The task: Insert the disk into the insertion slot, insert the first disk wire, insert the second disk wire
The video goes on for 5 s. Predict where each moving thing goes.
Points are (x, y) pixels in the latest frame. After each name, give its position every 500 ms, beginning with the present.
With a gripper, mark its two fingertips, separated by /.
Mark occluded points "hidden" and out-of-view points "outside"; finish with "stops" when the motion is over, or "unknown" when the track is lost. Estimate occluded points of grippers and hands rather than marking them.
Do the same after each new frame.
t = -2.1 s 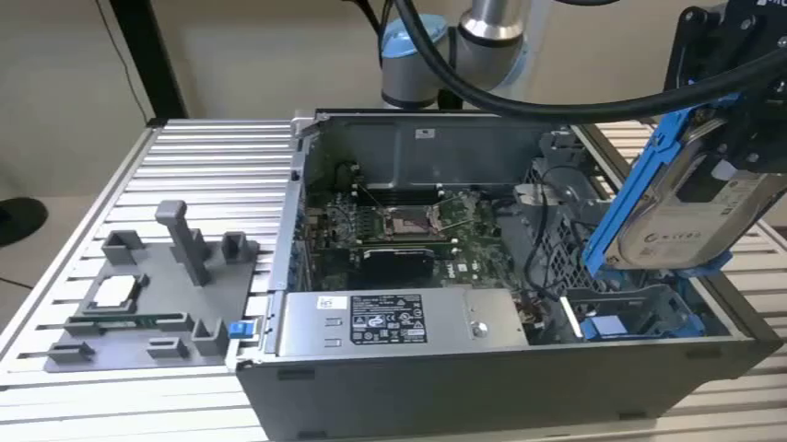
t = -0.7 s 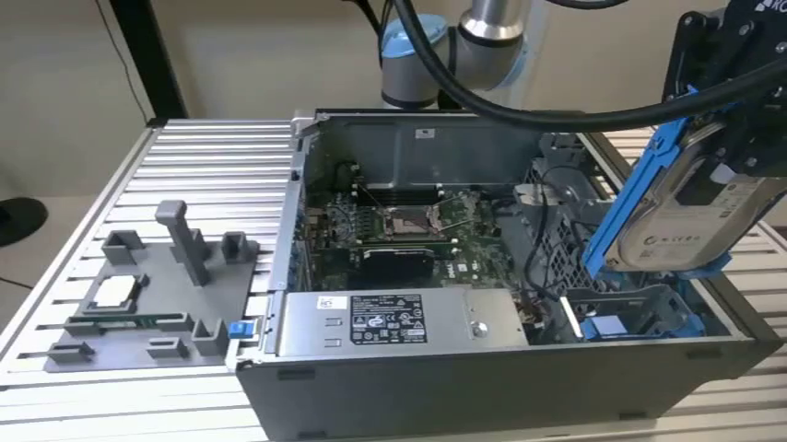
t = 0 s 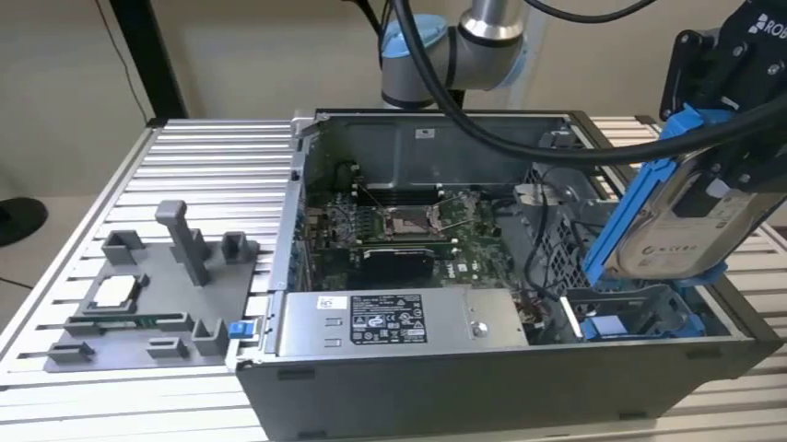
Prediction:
hard disk in blue caddy: (687, 209) (685, 214) (684, 217) (684, 218) (684, 219) (681, 223) (678, 229) (671, 236) (665, 243) (661, 248) (658, 252)
gripper: (665, 194)/(681, 211) (663, 201)/(678, 218) (663, 202)/(677, 219) (663, 202)/(677, 219) (662, 202)/(676, 219) (662, 206)/(677, 223) (659, 212)/(673, 229) (653, 220)/(666, 236) (647, 227)/(660, 243) (642, 233)/(655, 250) (640, 237)/(652, 253)

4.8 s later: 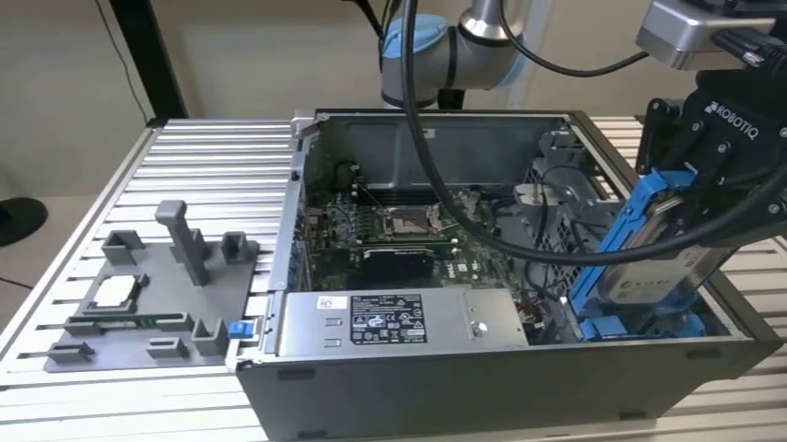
hard disk in blue caddy: (659, 250) (658, 252) (657, 253) (655, 253) (650, 257) (645, 262) (637, 270) (632, 276) (620, 301) (610, 324) (610, 324)
gripper: (640, 236)/(653, 252) (640, 237)/(652, 253) (639, 237)/(650, 253) (636, 237)/(647, 253) (632, 242)/(643, 258) (628, 247)/(638, 263) (623, 254)/(634, 270) (619, 260)/(629, 276) (608, 224)/(658, 299) (615, 212)/(668, 287) (616, 209)/(669, 284)

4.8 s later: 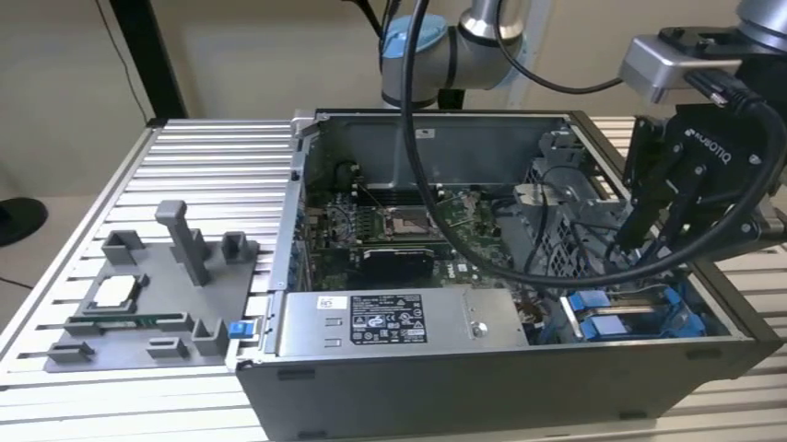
gripper: (616, 210)/(669, 285) (617, 207)/(670, 281) (619, 203)/(671, 275) (617, 198)/(669, 268) (615, 197)/(666, 266) (615, 198)/(667, 267) (614, 196)/(666, 265) (612, 193)/(660, 262) (612, 191)/(660, 261) (624, 228)/(628, 236) (623, 228)/(628, 236)

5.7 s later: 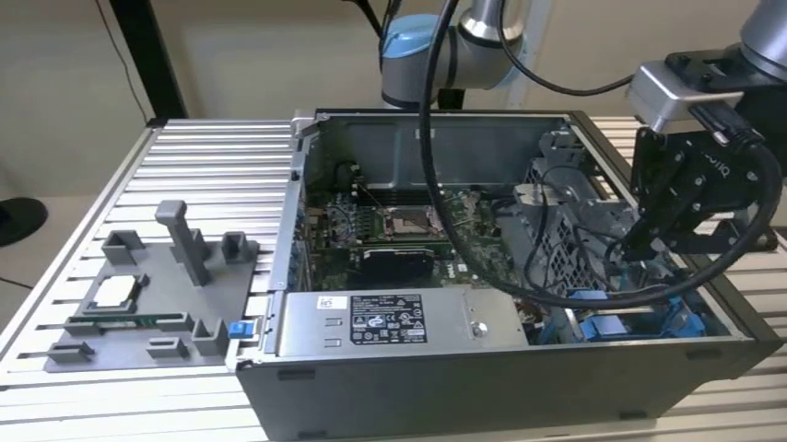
gripper: (631, 246)/(636, 254) (638, 257)/(644, 266) (643, 264)/(648, 272) (649, 269)/(654, 278) (650, 273)/(655, 281) (648, 277)/(653, 285) (645, 278)/(650, 286) stops

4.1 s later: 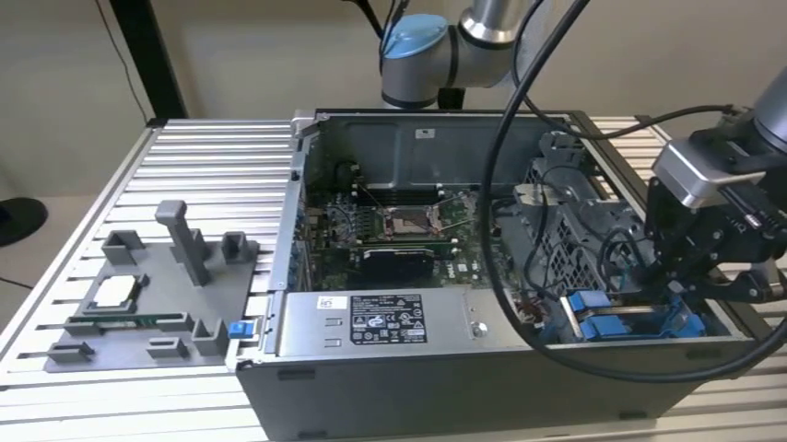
gripper: (646, 282)/(652, 290) (645, 282)/(651, 290) (644, 282)/(650, 290) (643, 281)/(649, 289) (643, 282)/(648, 290) (642, 283)/(647, 291) (642, 284)/(647, 292) (642, 284)/(647, 292) (642, 286)/(647, 294) (641, 287)/(645, 295) (630, 250)/(672, 325)

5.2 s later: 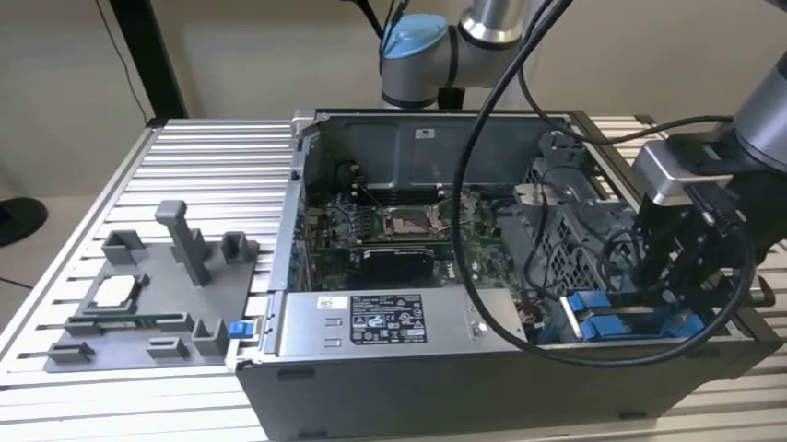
gripper: (632, 247)/(674, 323) (642, 232)/(688, 309) (656, 226)/(705, 303) (675, 225)/(728, 301) (676, 223)/(727, 297) (671, 223)/(723, 297) (665, 225)/(718, 299) (661, 227)/(713, 300) (661, 224)/(713, 298) (666, 216)/(720, 291) (683, 255)/(683, 255)

